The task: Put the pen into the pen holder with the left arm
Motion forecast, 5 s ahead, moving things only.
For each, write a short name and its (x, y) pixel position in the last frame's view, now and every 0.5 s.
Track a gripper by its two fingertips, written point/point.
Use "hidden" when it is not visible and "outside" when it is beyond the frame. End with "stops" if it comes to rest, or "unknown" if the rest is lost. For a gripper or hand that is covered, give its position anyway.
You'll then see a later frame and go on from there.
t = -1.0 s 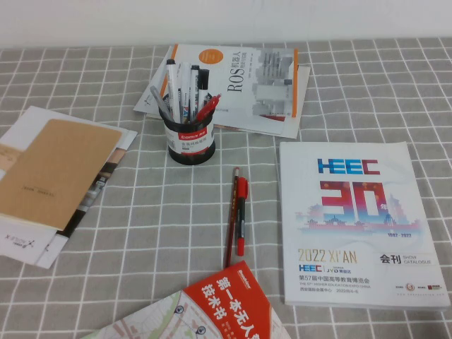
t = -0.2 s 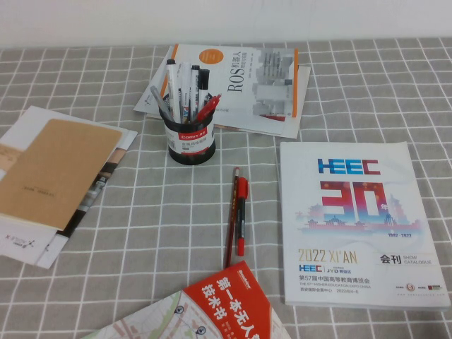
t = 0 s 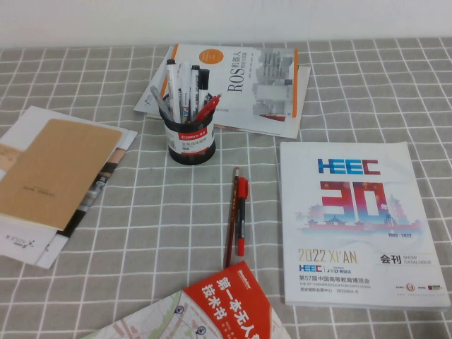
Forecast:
dark red pencil: (232, 220) (232, 220) (232, 220) (232, 220) (232, 220) (232, 220) (232, 220) (232, 210) (228, 164) (224, 117) (215, 76)
red and black marker pen: (242, 216) (242, 216) (242, 216) (242, 216) (242, 216) (242, 216) (243, 216) (247, 216) stops
robot's left gripper: outside outside (36, 250)/(36, 250) (156, 227)/(156, 227) (238, 225)/(238, 225) (230, 213)/(243, 218) (225, 221)/(240, 227) (222, 227)/(237, 232) (226, 230)/(228, 230) (235, 182)/(237, 182) (203, 88)/(205, 89)

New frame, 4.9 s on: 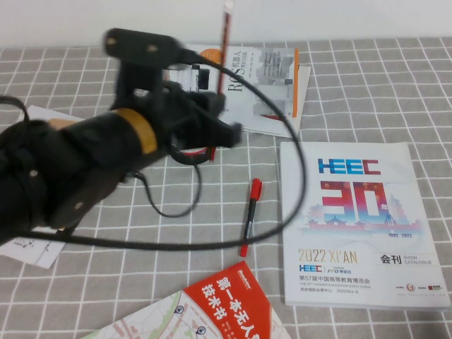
dark red pencil: (220, 80) (193, 62) (179, 51) (185, 58) (187, 73) (184, 81) (182, 90) stops
robot's left gripper: (217, 101)/(218, 102) (182, 65)/(184, 65) (179, 64)/(181, 64) (185, 71)/(187, 71) (187, 86)/(188, 86) (175, 86)/(187, 90) (158, 55)/(166, 56) (98, 104)/(98, 104) (79, 206)/(80, 206) (39, 221)/(39, 221) outside

